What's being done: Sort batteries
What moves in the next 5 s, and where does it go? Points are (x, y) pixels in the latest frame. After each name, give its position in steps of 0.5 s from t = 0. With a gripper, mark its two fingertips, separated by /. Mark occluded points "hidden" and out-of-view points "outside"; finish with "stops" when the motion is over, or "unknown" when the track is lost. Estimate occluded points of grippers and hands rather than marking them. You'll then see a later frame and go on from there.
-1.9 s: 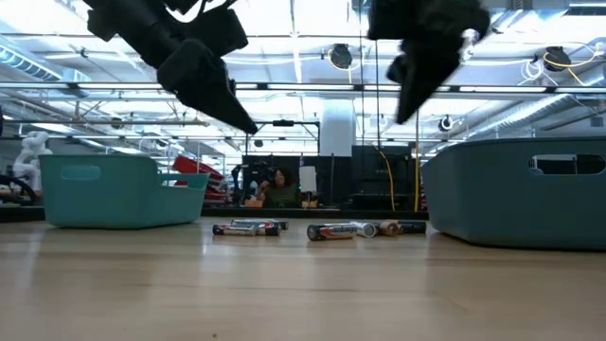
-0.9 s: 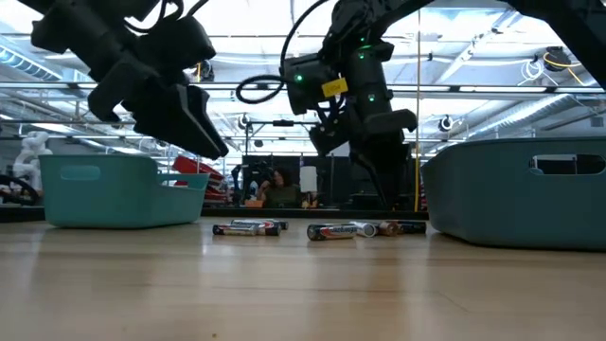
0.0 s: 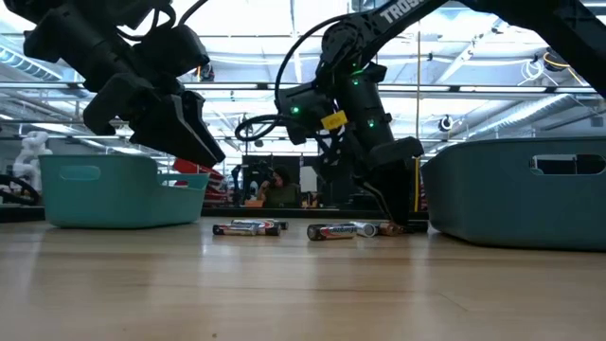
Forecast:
black and copper battery: (409, 226) (377, 202) (401, 101) (437, 139) hidden hidden hidden hidden hidden hidden hidden
thin black and copper battery: (397, 229) (397, 229) (397, 229) (397, 229) (397, 229) (397, 229) (397, 229) (397, 229) (397, 229) (397, 229) (411, 228)
robot's left gripper: (224, 159)/(216, 163) (224, 159)/(216, 164) (220, 163)/(212, 168) (242, 140)/(238, 139) (248, 114)/(248, 107) (249, 104)/(249, 100) (246, 117)/(243, 117) (229, 136)/(223, 137) (234, 134)/(228, 135) (233, 132)/(227, 134) (230, 136)/(223, 138)
robot's right gripper: (400, 236)/(398, 235) (374, 198)/(373, 198) (392, 101)/(392, 102) (429, 152)/(429, 156) (423, 155)/(422, 160) (413, 120)/(413, 125) (363, 154)/(361, 156) (378, 191)/(364, 190) (387, 219)/(366, 214) (390, 231)/(367, 224) (399, 223)/(376, 217)

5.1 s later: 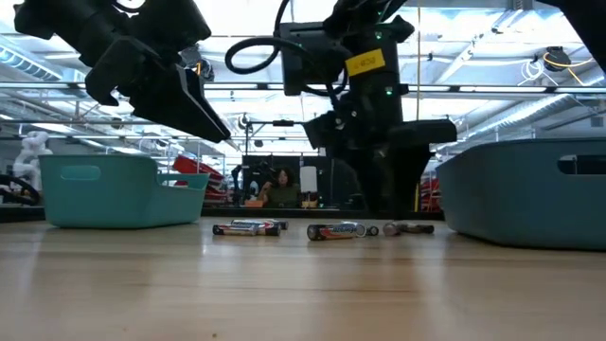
black and copper battery: (394, 228) (394, 227) (400, 203) (422, 119) hidden hidden hidden hidden hidden hidden hidden
thin black and copper battery: (415, 228) (428, 228) stops
silver Energizer battery: (331, 232) (331, 232) (331, 232) (331, 232) (331, 232) (331, 232) (331, 232) (331, 232) (303, 191) (259, 129) hidden
robot's left gripper: (230, 136)/(223, 138) (226, 140)/(219, 142) (225, 138)/(217, 141) (217, 147)/(208, 148) (222, 151)/(212, 146) (253, 175)/(248, 175) (323, 173)/(327, 170) (328, 221)/(337, 226) (312, 216)/(313, 217) (196, 128)/(196, 128) (145, 135)/(140, 146)
robot's right gripper: (398, 220)/(374, 214) (403, 236)/(380, 230) (394, 208)/(392, 208) (448, 116)/(447, 116) (493, 148)/(486, 150) (405, 61)/(404, 65) (415, 5)/(416, 13) outside outside outside outside

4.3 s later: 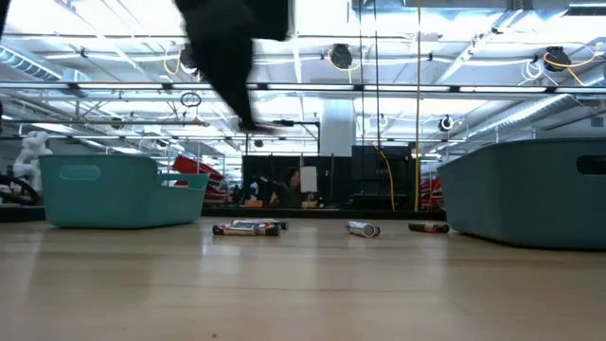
silver Energizer battery: (252, 224) (252, 224) (252, 224) (252, 224) (252, 224) (252, 224) (252, 224) (237, 210) (177, 168) (156, 152) hidden
robot's left gripper: (257, 132)/(257, 131) (138, 144)/(134, 150) (217, 139)/(216, 145) (242, 193)/(239, 196) (244, 203)/(240, 202) (264, 201)/(266, 200) (260, 228)/(260, 232) (260, 215)/(260, 217) (180, 179)/(177, 180) (167, 154)/(163, 156) (232, 145)/(225, 142)
robot's right gripper: outside outside outside (456, 8)/(454, 17) (460, 14)/(459, 23) (460, 14)/(459, 23) (460, 14)/(459, 23) (460, 14)/(459, 24) (479, 5)/(475, 17) stops

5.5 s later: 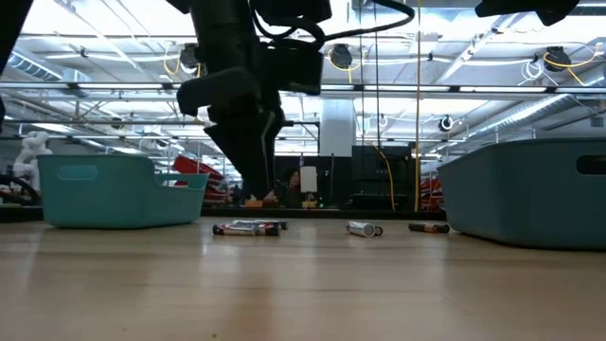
silver Energizer battery: (266, 229) (264, 228) (225, 154) (190, 134) hidden hidden hidden hidden hidden hidden hidden
thin silver Energizer battery: (234, 230) (234, 230) (234, 230) (234, 230) (234, 230) (234, 230) (234, 230) (252, 229) (276, 228) (295, 226) (297, 225)
robot's left gripper: (272, 191)/(266, 196) (276, 234)/(271, 240) (250, 154)/(248, 156) (197, 130)/(196, 131) (206, 135)/(205, 135) (174, 152)/(173, 153) (207, 131)/(203, 125) (235, 226)/(229, 233) (257, 189)/(252, 196) (297, 185)/(292, 193) (328, 211)/(326, 220)
robot's right gripper: outside/(477, 12) outside/(476, 10) outside/(476, 10) outside/(478, 13) (470, 3)/(469, 17) (468, 3)/(466, 18) (467, 5)/(465, 19) outside/(458, 6) (444, 12)/(444, 27) (407, 4)/(407, 19) (407, 3)/(408, 18)

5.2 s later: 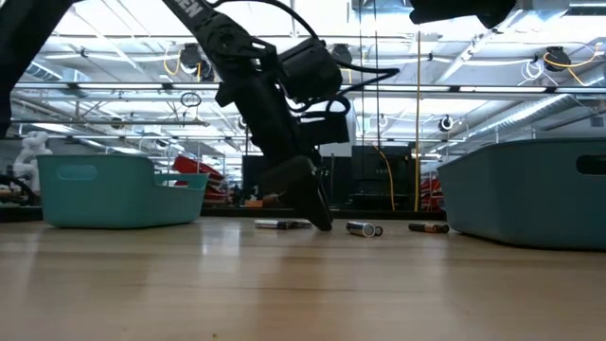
thin silver Energizer battery: (297, 224) (293, 224) (285, 224) (273, 224) (254, 223) stops
thin silver and black battery: (272, 224) (272, 224) (272, 224) (272, 224) (272, 224) (272, 224) (270, 222) (240, 178) hidden hidden hidden
thin silver and black battery: hidden (270, 223) (260, 223) (244, 223) (237, 223) stops
robot's left gripper: (328, 229)/(327, 237) (321, 201)/(321, 206) (302, 207)/(309, 214) (290, 230)/(296, 235) (289, 203)/(289, 205) (280, 206)/(271, 217) (276, 236)/(268, 242) (242, 186)/(241, 186) (135, 166)/(128, 168) (216, 158)/(210, 163) (234, 203)/(229, 210)
robot's right gripper: (412, 5)/(412, 19) (419, 14)/(419, 28) (421, 9)/(421, 24) (420, 8)/(420, 23) (420, 9)/(420, 23) (423, 6)/(423, 21) (423, 5)/(423, 20) (427, 4)/(426, 21) (430, 10)/(429, 26) (424, 17)/(425, 32) (424, 18)/(424, 33)

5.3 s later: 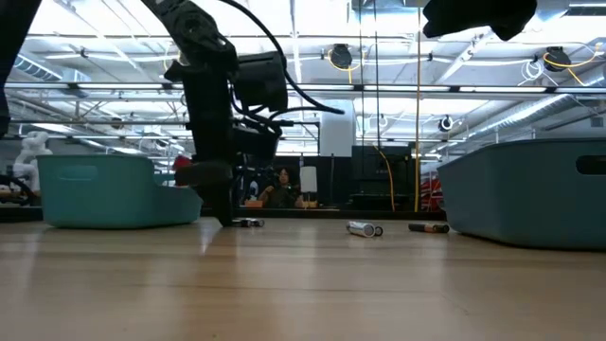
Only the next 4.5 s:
thin silver and black battery: (235, 223) (219, 223) (216, 223) (216, 223) (216, 223) (216, 223) (215, 223) (204, 140) hidden hidden
robot's left gripper: (234, 219)/(229, 226) (216, 202)/(216, 202) (147, 131)/(147, 131) (130, 153)/(125, 155) (192, 157)/(184, 160) (215, 204)/(208, 211) (218, 231)/(214, 234) (209, 147)/(208, 148) (168, 143)/(165, 144) (269, 52)/(274, 45)
robot's right gripper: (424, 19)/(423, 34) (423, 20)/(423, 35) (424, 20)/(424, 35) (425, 21)/(425, 36) (421, 22)/(422, 37) (419, 19)/(419, 34) (419, 18)/(418, 34) (426, 17)/(425, 33) (419, 31)/(420, 46) (374, 128)/(376, 132)

